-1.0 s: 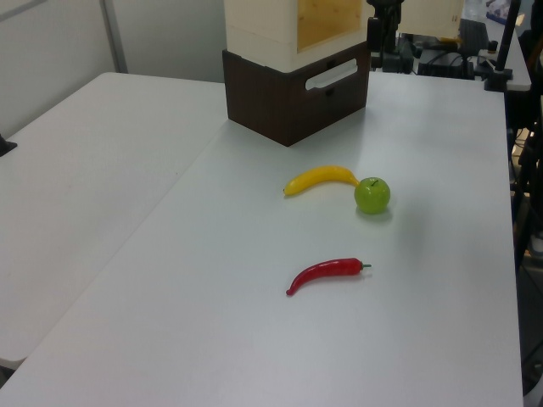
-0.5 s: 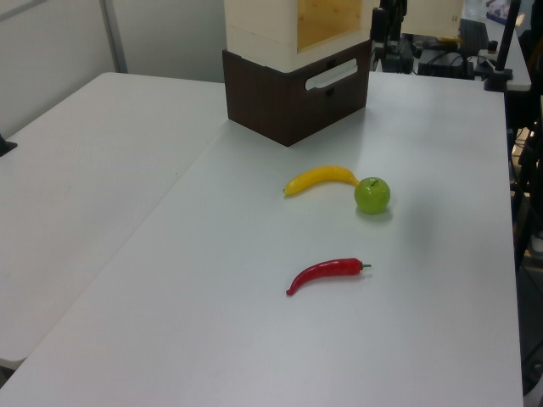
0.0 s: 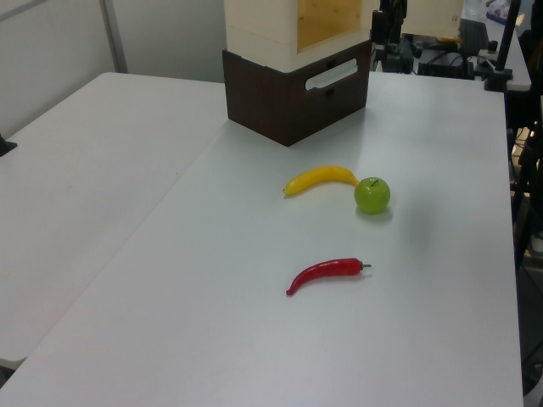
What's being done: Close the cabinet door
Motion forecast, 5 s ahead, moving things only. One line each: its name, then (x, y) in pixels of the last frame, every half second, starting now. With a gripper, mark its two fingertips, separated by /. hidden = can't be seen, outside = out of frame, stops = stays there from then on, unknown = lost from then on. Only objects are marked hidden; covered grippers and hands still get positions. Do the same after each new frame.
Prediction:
cream cabinet door with orange handle: (413, 16) (413, 16) (413, 16) (413, 16) (413, 16) (413, 17) (408, 19) (386, 22) (349, 24) (334, 22) (333, 22)
gripper: (395, 46)/(382, 62) (395, 48)/(391, 52) (415, 4)/(414, 4) outside outside outside outside outside outside outside outside

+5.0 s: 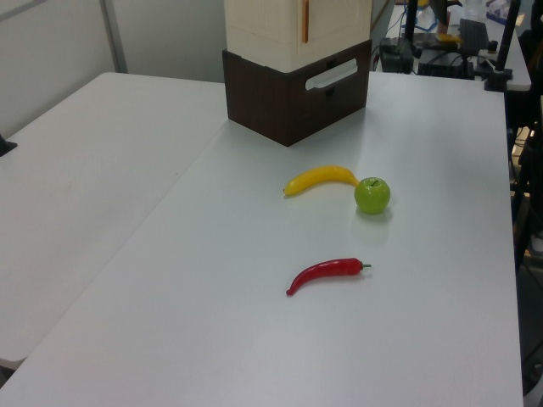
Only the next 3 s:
gripper: outside outside (347, 7)/(347, 7) (356, 26)/(356, 26) (363, 51)/(363, 51) (368, 55)/(367, 56) (377, 56)/(367, 68)

